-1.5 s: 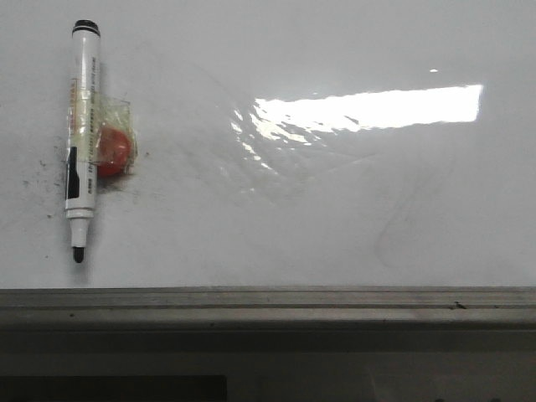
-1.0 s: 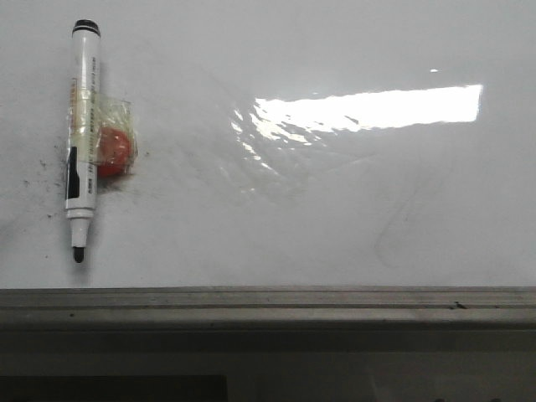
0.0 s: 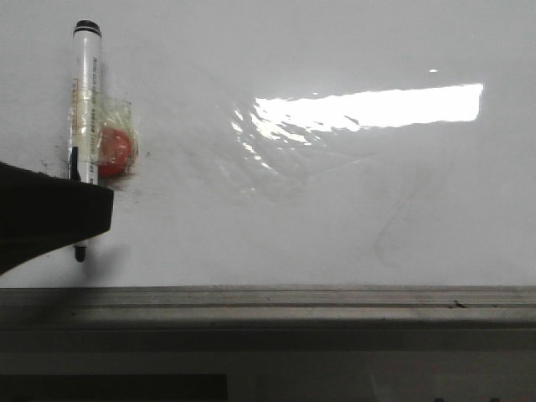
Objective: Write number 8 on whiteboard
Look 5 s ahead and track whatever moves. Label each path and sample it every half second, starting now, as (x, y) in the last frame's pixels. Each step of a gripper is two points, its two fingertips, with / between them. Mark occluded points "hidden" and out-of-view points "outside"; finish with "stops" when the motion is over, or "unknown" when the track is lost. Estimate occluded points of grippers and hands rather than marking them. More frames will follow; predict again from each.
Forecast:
white marker with taped red magnet: (90, 141) (97, 136) (165, 111) (223, 92) (228, 102) (225, 110) (236, 68) (247, 26) (268, 26) (259, 62) (224, 65)
left gripper: (109, 209)/(54, 194) (86, 204)/(57, 193) (129, 189)/(101, 163) (167, 179)/(140, 139) (174, 192)/(149, 146) (178, 203)/(153, 157) outside outside outside outside outside
right gripper: outside outside outside outside (299, 46)/(345, 51) (218, 57)/(268, 63) outside outside outside (253, 17)/(291, 21) (214, 19)/(257, 21)

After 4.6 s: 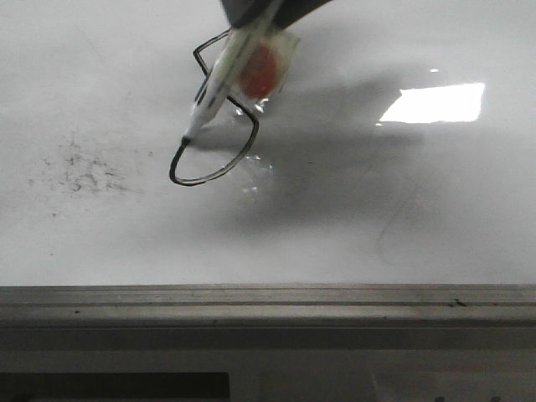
white marker with taped red magnet: (243, 59) (219, 67) (195, 75) (193, 87) (186, 93) (117, 58) (91, 61) (97, 91) (103, 121) (104, 129) (103, 130)
left gripper: outside outside (90, 151)/(59, 94) (130, 171)/(101, 125) (166, 186)/(138, 155) (119, 145)/(85, 127) (106, 141)/(65, 135) (117, 165)/(70, 168) (129, 190)/(74, 202) outside outside
right gripper: (236, 15)/(275, 18) (208, 20)/(252, 21) (181, 26)/(230, 24) (174, 37)/(227, 35) (170, 49)/(232, 48) (145, 53)/(243, 63) (135, 54)/(247, 69) (136, 53)/(246, 69) (138, 52)/(246, 69) outside outside

